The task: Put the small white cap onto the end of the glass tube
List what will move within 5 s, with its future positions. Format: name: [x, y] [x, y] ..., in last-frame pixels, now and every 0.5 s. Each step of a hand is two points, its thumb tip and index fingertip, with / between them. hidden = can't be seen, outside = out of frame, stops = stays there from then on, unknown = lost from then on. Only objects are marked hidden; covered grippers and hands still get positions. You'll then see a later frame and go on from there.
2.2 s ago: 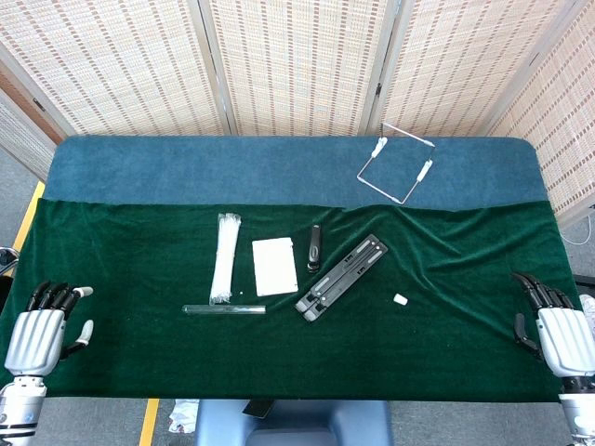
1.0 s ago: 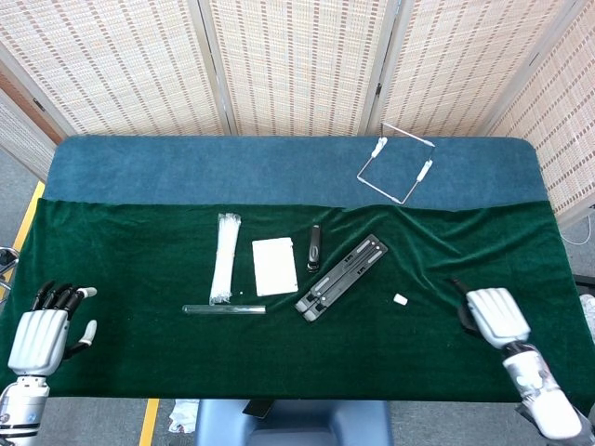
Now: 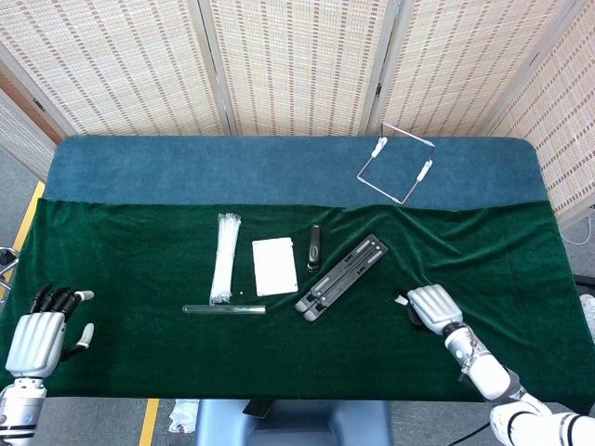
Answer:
small white cap: [402, 300] [409, 302] [413, 301] [413, 301] [413, 301] [413, 301] [413, 301] [413, 301] [412, 301] [412, 293] [422, 281]
left robot hand: [91, 325]/[92, 295] [95, 326]/[97, 296] [97, 326]/[99, 296] [96, 326]/[98, 296] [96, 327]/[98, 296] [99, 328]/[100, 296] [96, 329]/[98, 297] [97, 330]/[98, 297] [96, 328]/[97, 296] [111, 320]/[112, 295] [162, 311]/[165, 297]
right robot hand: [409, 306]/[398, 293] [424, 311]/[409, 298] [430, 307]/[416, 291] [428, 306]/[418, 281] [421, 319]/[416, 283] [421, 314]/[418, 288] [417, 309]/[415, 292] [415, 308]/[414, 295] [414, 307]/[412, 295] [415, 298]/[413, 286] [425, 287]/[423, 274]

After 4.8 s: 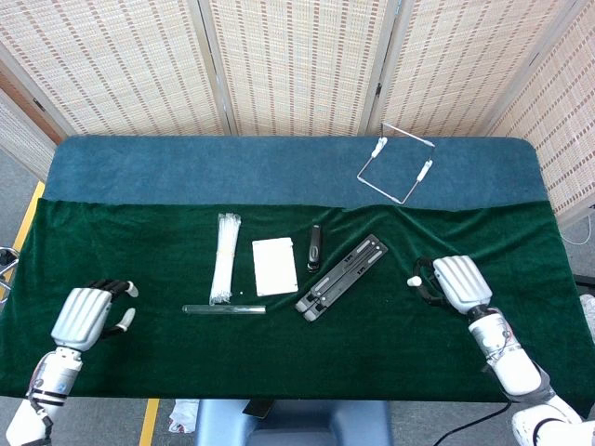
small white cap: [415, 282] [432, 280] [441, 281] [441, 281] [441, 282] [435, 282] [373, 291] [325, 305] [302, 313] [298, 313] [294, 314]
clear glass tube: [224, 309] [224, 309] [224, 309] [224, 311] [223, 313] [226, 312] [238, 311] [248, 315] [251, 318] stops
left robot hand: [133, 310]/[136, 294] [205, 313]/[210, 302] [225, 315]/[229, 300] [223, 317]/[226, 303] [223, 320]/[225, 308] [226, 318]/[229, 305] [245, 317]/[247, 303] [256, 321]/[259, 306] [261, 324]/[264, 309] stops
right robot hand: [418, 287]/[416, 274] [436, 286]/[434, 273] [444, 287]/[443, 273] [445, 288]/[443, 275] [445, 289]/[443, 276] [441, 288]/[438, 274] [379, 297]/[374, 283] [333, 309]/[324, 295] [310, 317]/[300, 303] [307, 318]/[296, 303] [303, 319]/[292, 304]

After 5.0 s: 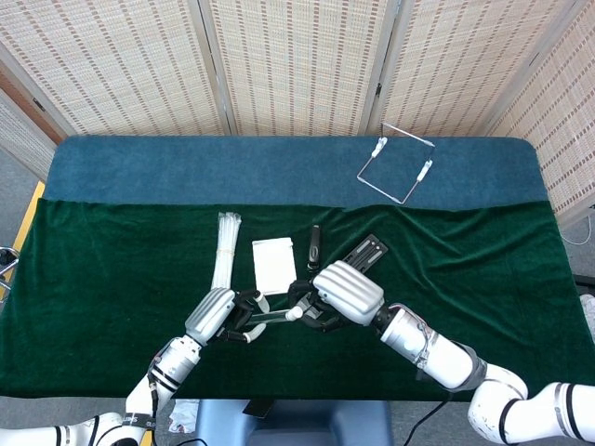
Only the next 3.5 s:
small white cap: [294, 314] [291, 312] [287, 312] [287, 311] [279, 307] [241, 313] [238, 327] [241, 324]
clear glass tube: [252, 320] [251, 321] [250, 322] [249, 319] [237, 309] [200, 312] [201, 317] [203, 317]
left robot hand: [264, 325]/[266, 310] [263, 326]/[265, 311] [263, 326]/[264, 311] [260, 324]/[262, 309] [244, 316]/[245, 302] [204, 318]/[206, 305] [202, 323]/[205, 311] [198, 325]/[205, 306]
right robot hand: [303, 319]/[292, 304] [300, 317]/[288, 303] [297, 317]/[284, 303] [297, 315]/[283, 300] [302, 304]/[273, 267] [366, 280]/[342, 237] [415, 271]/[402, 227] [439, 271]/[430, 229]

